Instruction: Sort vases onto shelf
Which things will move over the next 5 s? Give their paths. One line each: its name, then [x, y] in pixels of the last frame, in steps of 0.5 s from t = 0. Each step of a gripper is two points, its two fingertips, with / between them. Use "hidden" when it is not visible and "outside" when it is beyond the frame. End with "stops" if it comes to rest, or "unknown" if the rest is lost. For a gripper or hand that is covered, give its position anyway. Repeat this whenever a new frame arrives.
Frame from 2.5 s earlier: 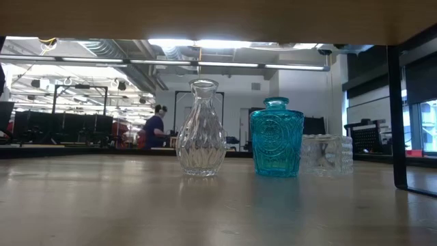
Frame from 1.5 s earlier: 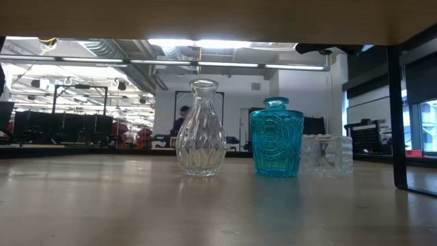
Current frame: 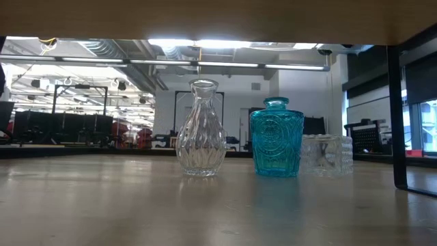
embossed teal bottle vase: [277, 139] [277, 139] [277, 139] [277, 139] [277, 139] [276, 139] [286, 119] hidden hidden hidden hidden
right gripper: outside [277, 44]/[281, 49] [263, 40]/[259, 54] [268, 73]/[262, 79] [272, 107]/[266, 104] [271, 108]/[265, 105] [281, 88]/[274, 89] outside outside outside outside

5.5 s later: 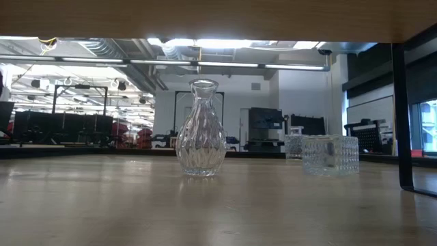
clear ribbed teardrop vase: [201, 133] [205, 133] [209, 133] [212, 133] [212, 133] [212, 132] [213, 132] [211, 126] [199, 98] hidden hidden
left gripper: outside outside outside [210, 89]/[201, 93] [223, 82]/[210, 91] [222, 84]/[212, 95] [219, 87]/[211, 100] [213, 87]/[208, 100] [197, 69]/[194, 75] outside outside

